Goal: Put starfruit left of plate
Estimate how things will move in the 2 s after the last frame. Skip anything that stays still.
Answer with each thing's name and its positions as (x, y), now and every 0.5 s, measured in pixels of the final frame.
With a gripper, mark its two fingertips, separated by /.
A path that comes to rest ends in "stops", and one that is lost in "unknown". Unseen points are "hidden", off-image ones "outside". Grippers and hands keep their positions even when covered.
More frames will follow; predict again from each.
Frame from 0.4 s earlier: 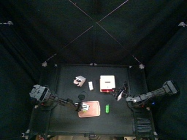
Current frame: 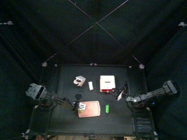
green starfruit: (81, 110) (72, 112) (72, 110) (73, 110) (73, 110)
robot's left gripper: (81, 107)/(86, 108) (72, 108)/(77, 109) (71, 107)/(76, 108) (71, 106)/(77, 108) (71, 105)/(77, 107)

